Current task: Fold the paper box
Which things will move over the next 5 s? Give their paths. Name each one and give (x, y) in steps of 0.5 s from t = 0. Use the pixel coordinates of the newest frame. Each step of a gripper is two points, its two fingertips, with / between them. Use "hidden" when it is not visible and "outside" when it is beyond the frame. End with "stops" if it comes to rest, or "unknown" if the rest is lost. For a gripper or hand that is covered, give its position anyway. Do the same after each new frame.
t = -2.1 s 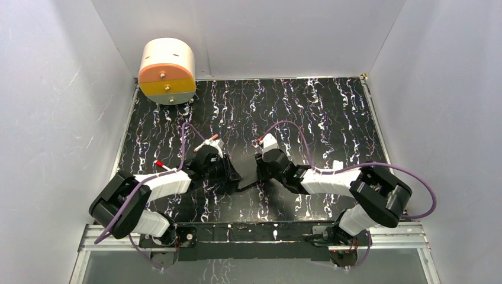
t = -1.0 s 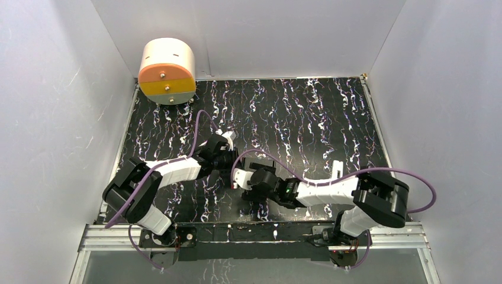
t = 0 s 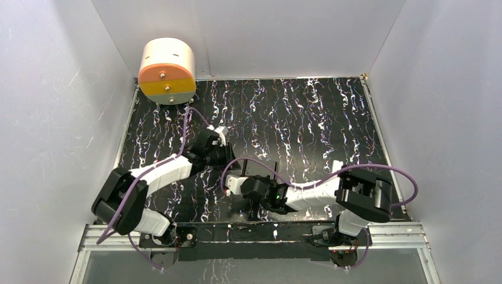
black paper box: (260, 173) (256, 177) (254, 167) (248, 166) (248, 164) (248, 163) (247, 163) (248, 163) (251, 163) (247, 173) (243, 178)
robot's left gripper: (236, 167)/(240, 167) (220, 156)/(228, 154) (219, 171)/(224, 170) (225, 171)/(230, 170) (234, 168)/(237, 166) (238, 166)/(240, 165) (238, 167)/(240, 166) (241, 165)/(242, 164) (250, 164)/(252, 162) (229, 176)/(233, 174) (215, 179)/(221, 176)
robot's right gripper: (257, 176)/(257, 176) (258, 174)/(258, 174) (253, 165)/(253, 165) (246, 163)/(246, 163) (247, 160)/(247, 160) (245, 158)/(247, 155) (244, 158)/(248, 152) (246, 156)/(246, 156) (254, 155)/(254, 154) (244, 173)/(244, 172) (237, 184)/(241, 177)

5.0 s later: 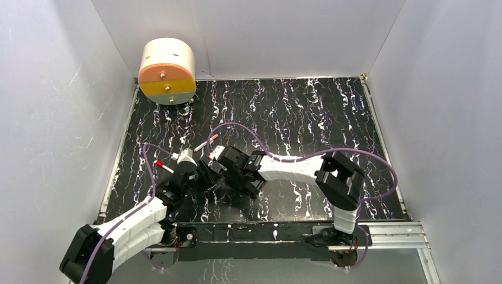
black paper box: (243, 178) (239, 181) (241, 179) (248, 175) (251, 174) (252, 174) (254, 173) (255, 175) stops
robot's left gripper: (215, 179)/(221, 176) (222, 179)/(226, 176) (226, 178)/(229, 176) (227, 175)/(231, 172) (231, 173)/(235, 171) (234, 171)/(238, 169) (238, 168)/(243, 166) (244, 168)/(248, 166) (244, 169)/(248, 167) (246, 168)/(250, 166) (248, 167)/(251, 165)
robot's right gripper: (237, 183)/(241, 177) (233, 191)/(238, 183) (235, 188)/(242, 180) (241, 174)/(249, 165) (248, 164)/(260, 152) (250, 168)/(261, 159) (256, 166)/(260, 164) (261, 167)/(265, 168) (264, 171)/(266, 173) (264, 177)/(266, 180) (263, 176)/(265, 179)

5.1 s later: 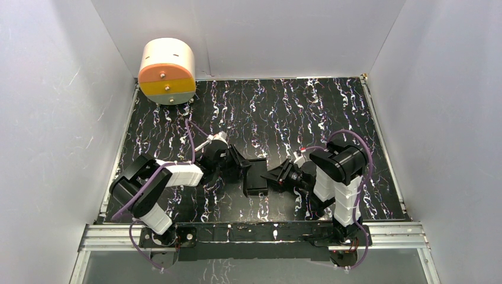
black paper box: (255, 177) (254, 177) (257, 166) (258, 159) (259, 158) (260, 158) (259, 159) (257, 160) (253, 163) (248, 166) (248, 166)
robot's left gripper: (249, 166)/(251, 165) (252, 164)/(254, 162) (249, 162)/(254, 159) (240, 168)/(248, 167) (241, 156)/(250, 158) (247, 158)/(254, 159) (253, 161)/(257, 161) (251, 163)/(255, 163) (243, 168)/(249, 168) (214, 169)/(226, 167) (212, 171)/(226, 169)
robot's right gripper: (262, 176)/(264, 179) (259, 177)/(261, 180) (261, 174)/(263, 175) (263, 163)/(265, 163) (263, 164)/(266, 164) (264, 163)/(266, 164) (264, 163)/(266, 163) (261, 163)/(264, 163) (257, 166)/(259, 166) (254, 166)/(257, 166) (253, 161)/(259, 160)

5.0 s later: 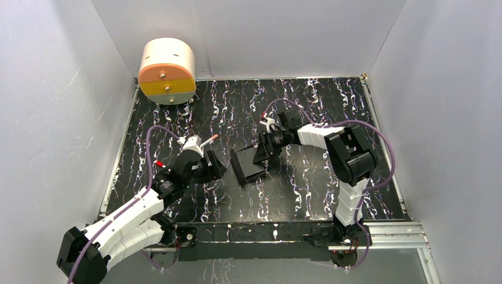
robot's left gripper: (212, 171)/(226, 168) (212, 168)/(226, 165) (207, 161)/(219, 155) (193, 167)/(204, 158) (189, 164)/(200, 156) (190, 159)/(202, 151) (203, 158)/(215, 153) (216, 155)/(228, 156) (225, 158)/(230, 160) (231, 158)/(232, 159) (231, 159)/(232, 159)
robot's right gripper: (253, 161)/(260, 160) (251, 161)/(266, 153) (236, 175)/(252, 163) (238, 178)/(251, 164) (252, 171)/(255, 166) (257, 173)/(258, 171) (257, 168)/(258, 167) (254, 164)/(254, 164) stops

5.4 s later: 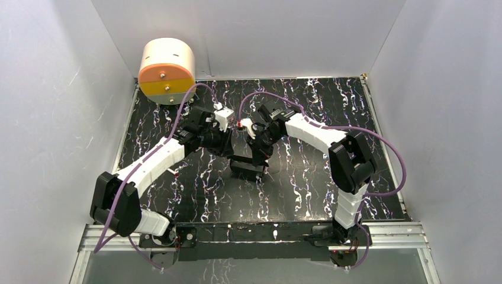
robot's right gripper: (253, 165)/(253, 164) (253, 165)/(253, 164) (253, 165)/(253, 165) (252, 165)/(253, 164) (250, 163)/(250, 163) (251, 161)/(251, 161) (251, 159)/(252, 157) (254, 149)/(262, 140) (262, 158)/(268, 150) (262, 157)/(266, 152) (263, 156)/(264, 155)

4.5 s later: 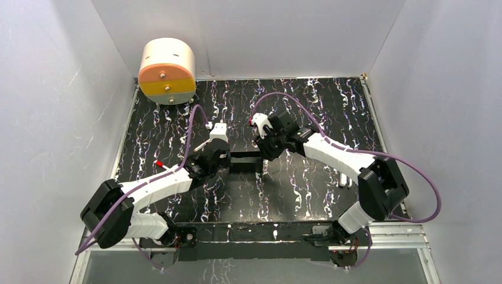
robot's right gripper: (262, 157)/(266, 152) (263, 156)/(264, 155) (262, 156)/(263, 156) (262, 155)/(262, 155) (262, 154)/(262, 154) (258, 155)/(267, 151) (263, 157)/(271, 152) (262, 169)/(275, 152) (261, 168)/(266, 148) (257, 170)/(260, 153) (256, 168)/(258, 159)

